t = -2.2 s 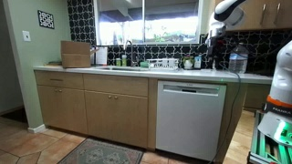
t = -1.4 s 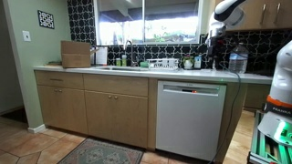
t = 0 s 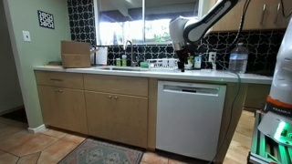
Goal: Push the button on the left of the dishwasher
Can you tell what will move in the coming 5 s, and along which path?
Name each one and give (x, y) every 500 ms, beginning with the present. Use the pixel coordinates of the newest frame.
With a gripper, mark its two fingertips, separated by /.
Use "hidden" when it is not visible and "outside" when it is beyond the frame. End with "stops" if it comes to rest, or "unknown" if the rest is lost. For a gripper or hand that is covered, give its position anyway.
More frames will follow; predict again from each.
gripper: (187, 64)/(184, 71) (178, 68)/(176, 75) (177, 67)/(176, 75) (176, 67)/(175, 75) (175, 73)/(174, 81) (174, 81)/(174, 84) (173, 84)/(173, 84) (171, 86)/(171, 86) (170, 86)/(170, 86) stops

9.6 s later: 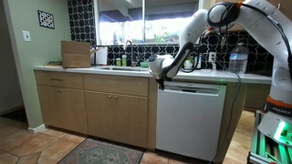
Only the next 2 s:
gripper: (163, 87)/(163, 89) (166, 82)/(166, 87) (167, 83)/(168, 86) (176, 72)/(175, 70) (186, 67)/(181, 65)

